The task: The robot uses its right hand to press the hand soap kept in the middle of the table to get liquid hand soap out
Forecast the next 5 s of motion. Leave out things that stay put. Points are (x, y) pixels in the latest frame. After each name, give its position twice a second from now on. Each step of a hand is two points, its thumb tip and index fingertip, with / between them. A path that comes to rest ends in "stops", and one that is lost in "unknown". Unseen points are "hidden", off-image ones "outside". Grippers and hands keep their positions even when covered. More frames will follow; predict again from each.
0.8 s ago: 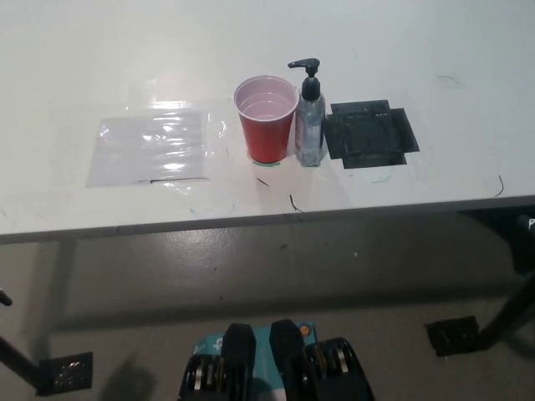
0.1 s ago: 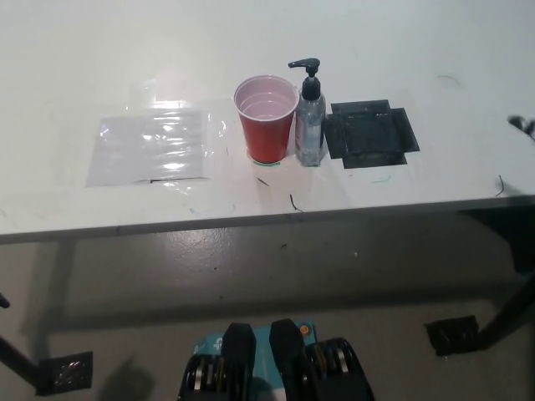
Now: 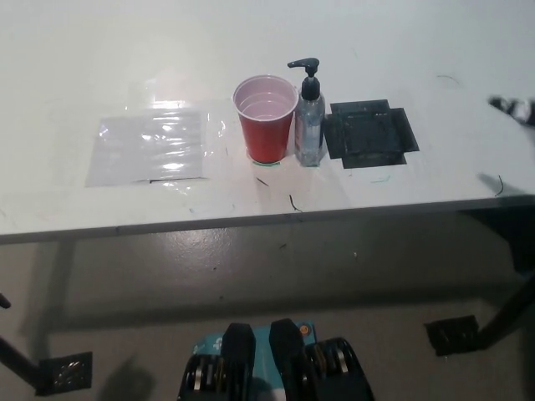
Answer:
left robot hand: (8, 306)/(0, 274) (10, 309)/(0, 275) (13, 300)/(0, 264) (16, 295)/(3, 259) (18, 293)/(5, 257) (16, 285)/(3, 250) (15, 271)/(1, 235) (13, 258)/(0, 221) (8, 247)/(0, 211) (6, 238)/(0, 204) (5, 234)/(0, 199)
right robot hand: (490, 100)/(531, 0) (399, 43)/(410, 0) (326, 54)/(322, 0) (273, 98)/(262, 0) (278, 129)/(249, 31) (278, 149)/(252, 53) (285, 151)/(250, 63) (292, 154)/(249, 71) (295, 153)/(253, 71) (290, 154)/(254, 69) (290, 154)/(255, 68)

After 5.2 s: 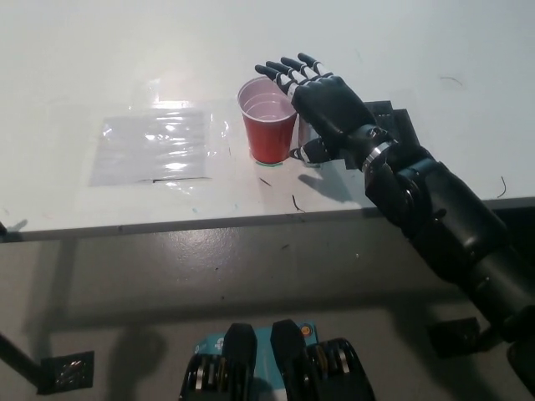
left robot hand: (5, 233)/(0, 199) (6, 232)/(0, 197) (6, 227)/(0, 192) (9, 235)/(0, 199) (13, 261)/(1, 224) (17, 277)/(4, 243) (14, 281)/(1, 246) (11, 289)/(0, 253) stops
right robot hand: (290, 154)/(256, 68) (290, 149)/(257, 63) (288, 151)/(257, 64) (289, 153)/(259, 66) (303, 151)/(275, 63) (336, 118)/(311, 22) (351, 74)/(342, 0) (442, 86)/(456, 0) (485, 180)/(521, 80) (492, 233)/(533, 161) (496, 239)/(533, 174)

